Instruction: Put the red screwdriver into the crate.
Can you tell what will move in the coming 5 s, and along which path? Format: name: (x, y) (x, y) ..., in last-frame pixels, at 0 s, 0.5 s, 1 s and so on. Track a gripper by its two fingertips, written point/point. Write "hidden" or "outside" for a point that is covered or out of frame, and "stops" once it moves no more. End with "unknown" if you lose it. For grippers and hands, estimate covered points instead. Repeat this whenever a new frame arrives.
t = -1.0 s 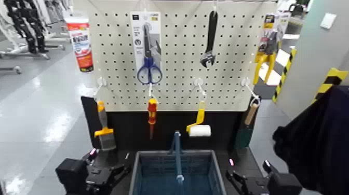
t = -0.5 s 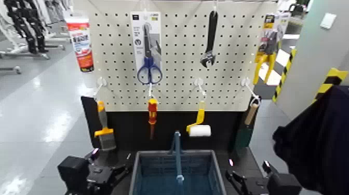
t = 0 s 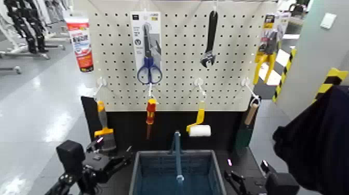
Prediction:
red screwdriver: (151, 117) (151, 117) (152, 117) (152, 117) (152, 117) (152, 117) (153, 118) (153, 118) (153, 118) (153, 120) (153, 125)
robot's left gripper: (103, 142)/(131, 150) (114, 128)/(137, 139) (128, 114)/(148, 128) (138, 110)/(156, 124) (144, 109)/(161, 122) (153, 109)/(165, 117) (161, 113)/(163, 115) (160, 114)/(162, 115) (160, 114)/(162, 115) (161, 112)/(163, 114) (162, 120)/(164, 121)

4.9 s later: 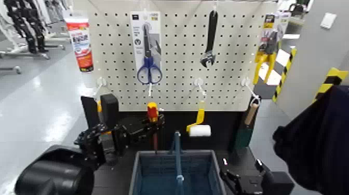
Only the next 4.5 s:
red screwdriver: (154, 123) (149, 135) (156, 147) (160, 159) (167, 168) (178, 175) (191, 187) (195, 194) stops
robot's left gripper: (162, 118)/(164, 119) (158, 129)/(160, 131) (164, 141)/(166, 143) (168, 153)/(170, 154) (167, 156)/(172, 158) (158, 153)/(172, 162) (152, 147)/(168, 159) (125, 140)/(149, 150) (109, 152)/(138, 160) (101, 164)/(133, 170)
robot's right gripper: (223, 164)/(257, 163) (223, 164)/(257, 164) (223, 164)/(256, 163) (222, 164)/(256, 164) (223, 164)/(256, 164) (223, 165)/(256, 165) (223, 165)/(256, 165) (224, 165)/(257, 165) (226, 167)/(259, 167) (227, 169)/(261, 170)

